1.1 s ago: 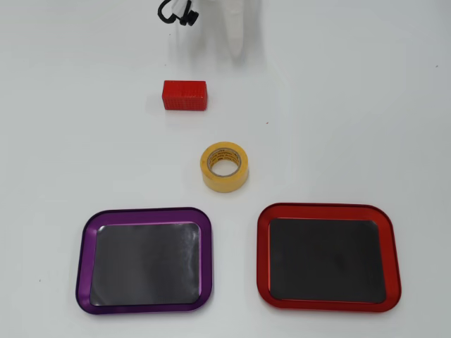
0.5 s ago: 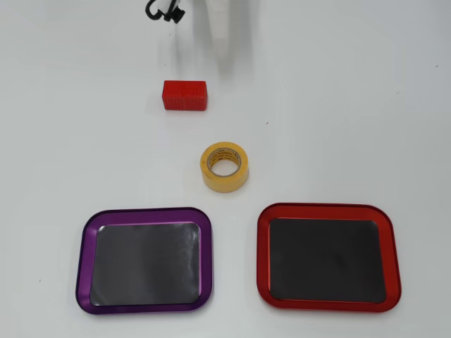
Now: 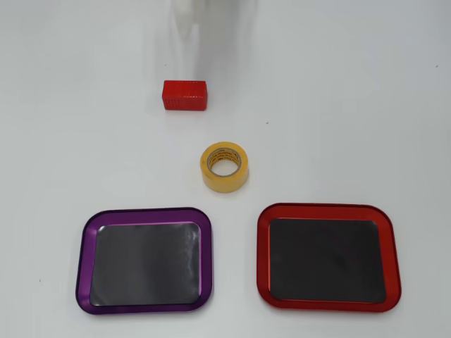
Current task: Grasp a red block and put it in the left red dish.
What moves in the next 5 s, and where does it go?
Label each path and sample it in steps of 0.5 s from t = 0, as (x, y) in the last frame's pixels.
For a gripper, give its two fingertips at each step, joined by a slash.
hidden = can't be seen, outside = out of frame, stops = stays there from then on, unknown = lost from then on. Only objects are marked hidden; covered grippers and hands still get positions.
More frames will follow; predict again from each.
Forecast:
red block: (185, 95) (185, 95) (185, 89) (185, 83) (220, 54) (279, 10) (317, 84) (352, 174) (363, 213) (354, 244) (351, 260)
gripper: (194, 30)/(191, 41) (196, 42)/(192, 79) (197, 73)/(193, 108) (196, 81)/(195, 94) (196, 81)/(196, 86) (286, 29)/(290, 29) (332, 79)/(337, 76) (359, 179)/(365, 180) (383, 222)/(390, 224) (367, 206)/(385, 215) (356, 115)/(376, 121)

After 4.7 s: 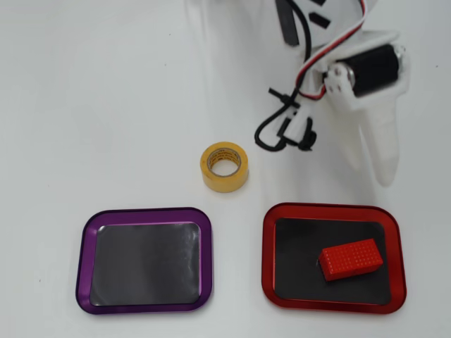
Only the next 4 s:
gripper: (365, 188)/(383, 197) (336, 67)/(355, 72) (262, 13)/(271, 11) (228, 58)/(229, 62) (227, 59)/(226, 66) (225, 53)/(225, 53) (223, 49)/(223, 50) stops

